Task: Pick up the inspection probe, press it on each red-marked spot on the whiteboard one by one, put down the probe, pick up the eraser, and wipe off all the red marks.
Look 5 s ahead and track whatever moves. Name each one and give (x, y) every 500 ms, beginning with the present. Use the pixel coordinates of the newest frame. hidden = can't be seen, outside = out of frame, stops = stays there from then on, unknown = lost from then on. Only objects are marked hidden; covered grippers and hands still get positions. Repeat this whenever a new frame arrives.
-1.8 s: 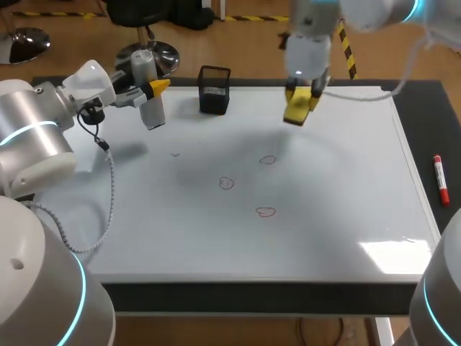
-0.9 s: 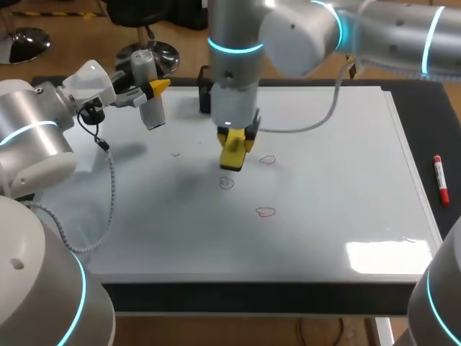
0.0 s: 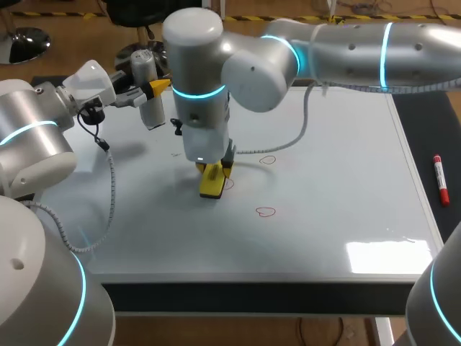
yellow whiteboard eraser: (213, 179) (217, 182) (221, 186) (228, 187) (229, 163) (225, 156) (220, 172) (216, 185) (221, 190) (227, 187) (232, 180)
robot's right gripper: (217, 172) (215, 179) (222, 181) (233, 183) (231, 163) (235, 134) (221, 167) (218, 180) (222, 183) (236, 184) (241, 179)

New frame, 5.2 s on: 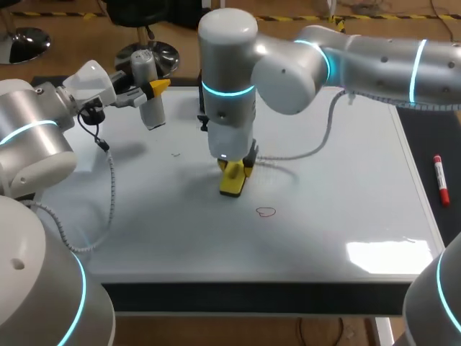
yellow whiteboard eraser: (234, 177) (228, 181) (222, 185) (217, 189) (214, 196) (220, 196) (228, 187) (235, 176) (248, 152) (266, 125) (296, 100)
robot's right gripper: (237, 172) (238, 153) (227, 166) (219, 182) (216, 188) (223, 189) (235, 189) (239, 175) (246, 148) (271, 117) (300, 92)

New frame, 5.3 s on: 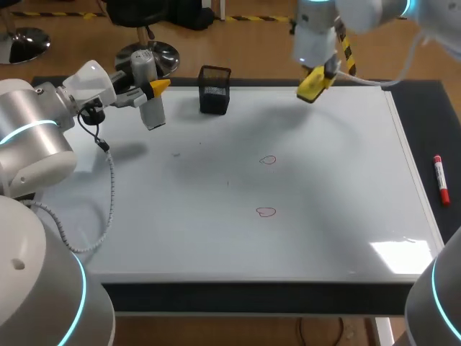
yellow whiteboard eraser: (314, 84) (336, 75) (344, 74) stops
gray inspection probe: (148, 89) (148, 89) (148, 89) (148, 89) (148, 89) (154, 89) (187, 94) (226, 96) (244, 107) (261, 118) (268, 123)
robot's left gripper: (155, 74) (155, 74) (155, 74) (155, 74) (155, 74) (162, 73) (197, 78) (237, 81) (268, 95) (278, 106) (281, 113)
robot's right gripper: (320, 80) (344, 71) (350, 72) stops

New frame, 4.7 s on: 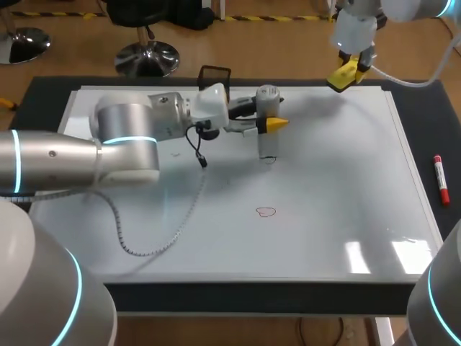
yellow whiteboard eraser: (346, 74) (346, 74) (346, 74) (346, 74) (346, 74) (346, 74) (346, 74) (346, 74) (346, 74) (346, 74) (334, 81)
gray inspection probe: (268, 122) (269, 124) (270, 126) (270, 128) (268, 122) (254, 107) (223, 95) (189, 86) (184, 86) (178, 85) (174, 84)
robot's left gripper: (280, 109) (282, 114) (281, 116) (281, 117) (280, 112) (269, 94) (231, 80) (197, 72) (184, 69) stops

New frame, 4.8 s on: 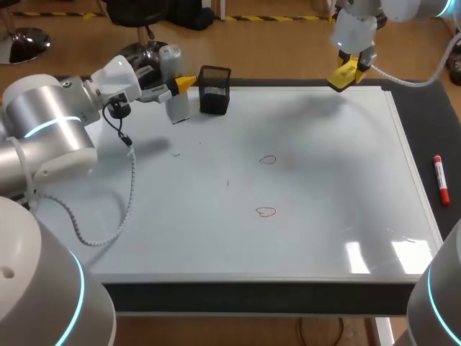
yellow whiteboard eraser: (346, 74) (317, 92) (288, 109) (259, 127) (257, 139) (255, 151) (252, 164) (254, 164) (264, 163) (275, 164) (277, 162)
robot's right gripper: (351, 73) (325, 76) (291, 94) (263, 122) (253, 147) (251, 158) (254, 158) (256, 159) (267, 159) (278, 161) (283, 161)

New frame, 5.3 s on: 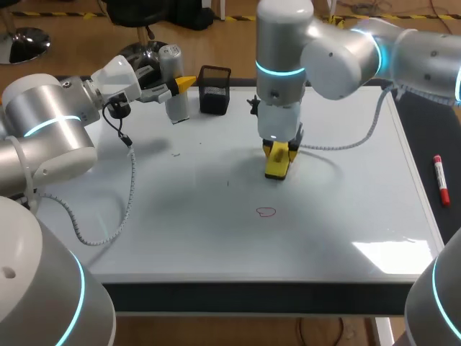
yellow whiteboard eraser: (278, 160) (271, 134) (261, 140) (261, 154) (271, 157) (281, 161) (287, 157) (295, 130) (312, 102) (331, 83) (335, 79)
robot's right gripper: (281, 156) (275, 123) (260, 138) (261, 153) (267, 157) (285, 158) (291, 157) (299, 122) (319, 93) (338, 79) (340, 76)

